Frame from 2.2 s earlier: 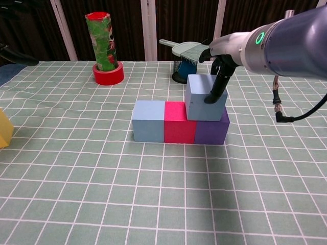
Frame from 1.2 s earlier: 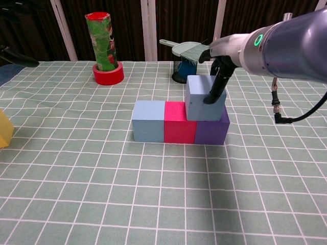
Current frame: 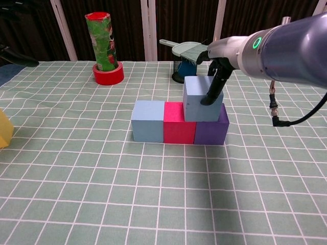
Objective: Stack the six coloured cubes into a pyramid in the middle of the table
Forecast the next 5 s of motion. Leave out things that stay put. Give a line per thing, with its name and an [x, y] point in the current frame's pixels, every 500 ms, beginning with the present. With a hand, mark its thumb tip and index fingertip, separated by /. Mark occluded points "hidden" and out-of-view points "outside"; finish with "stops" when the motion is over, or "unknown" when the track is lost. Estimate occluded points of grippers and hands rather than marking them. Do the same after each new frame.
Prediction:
yellow cube: [0, 129] [0, 129] [0, 129] [0, 129] [0, 129] [0, 129] [0, 129] [0, 129] [0, 126] [0, 123] [0, 122]
left robot hand: [38, 64]/[46, 7] [38, 64]/[46, 7] [38, 66]/[47, 9] [41, 76]/[52, 19] [40, 92]/[52, 34] outside outside outside outside outside outside
right robot hand: [201, 103]/[210, 79] [203, 109]/[198, 68] [236, 97]/[226, 50] [303, 36]/[304, 9] outside outside outside outside outside outside outside

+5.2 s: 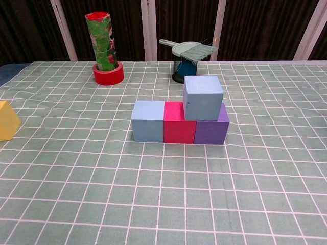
yellow cube: [0, 121] [1, 120] [16, 102] [61, 84] [116, 81] [138, 85] [147, 87] [157, 91] [160, 93] [163, 93] [164, 94]
left robot hand: outside [0, 125]/[7, 86] [9, 107]/[16, 81] [54, 88]/[58, 62] [114, 84]/[115, 57] [139, 88]/[139, 63] [148, 91]/[147, 66] [158, 95]/[157, 70] [161, 96]/[160, 72] [163, 97]/[163, 72] [165, 98]/[165, 73]

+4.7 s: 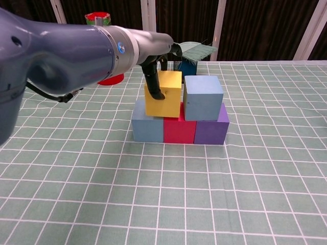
yellow cube: [163, 94] [165, 94] [166, 97] stops
left robot hand: [164, 98]/[164, 73] [165, 99]/[165, 73] [166, 101]/[166, 76] [168, 102]/[168, 77] [171, 103]/[170, 77] [170, 103]/[170, 77] [170, 103]/[170, 77] [171, 103]/[170, 77] [168, 107]/[173, 73] [165, 110]/[182, 61] [131, 88]/[148, 30]

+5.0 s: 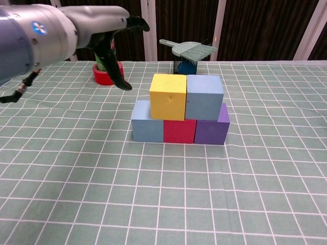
green cube: hidden hidden hidden hidden hidden hidden hidden hidden hidden [295, 46] [236, 37]
left robot hand: [131, 88]/[148, 30] [61, 85]/[71, 19] [24, 80]/[29, 10] [24, 80]/[29, 11] [24, 81]/[28, 13] [25, 82]/[29, 14] [25, 82]/[30, 15] [25, 82]/[30, 15] [19, 87]/[27, 23] [9, 93]/[19, 34] [3, 94]/[15, 36]

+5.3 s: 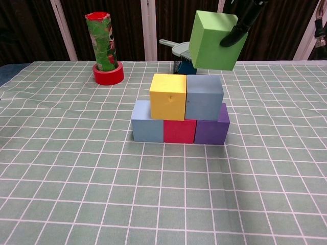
green cube: [217, 41] [207, 48] [195, 54] [187, 61] [184, 63] [188, 61] [189, 62] [192, 62] [192, 64] stops
left robot hand: [0, 99]/[16, 41] [1, 76]/[11, 15] outside outside outside outside [0, 69]/[5, 10] stops
right robot hand: [221, 44]/[227, 21] [208, 51]/[215, 29] [194, 55]/[205, 35] [186, 62]/[198, 41] [184, 64]/[196, 43] [188, 63]/[199, 41] [189, 64]/[200, 42] [192, 64]/[202, 43] [191, 67]/[202, 45] stops

